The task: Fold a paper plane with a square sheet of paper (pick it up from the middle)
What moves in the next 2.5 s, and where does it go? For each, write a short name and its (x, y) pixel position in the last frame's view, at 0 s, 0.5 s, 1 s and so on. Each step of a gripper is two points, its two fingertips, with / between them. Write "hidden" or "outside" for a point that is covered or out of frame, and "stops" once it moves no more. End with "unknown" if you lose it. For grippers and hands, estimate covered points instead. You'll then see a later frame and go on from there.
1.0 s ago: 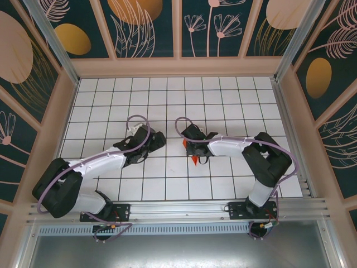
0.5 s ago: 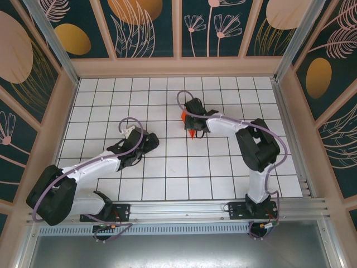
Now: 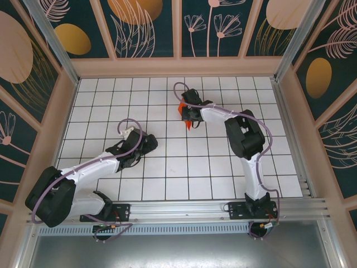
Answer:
robot's left gripper: (135, 149)/(152, 141) (134, 149)/(151, 141) (124, 130)/(142, 121) (93, 130)/(113, 120) (82, 133)/(101, 123) (90, 128)/(110, 122)
robot's right gripper: (188, 115)/(189, 115) (187, 116)/(189, 117) (188, 99)/(198, 100) (241, 104)/(261, 112) (253, 123)/(272, 132) (244, 119)/(263, 123)

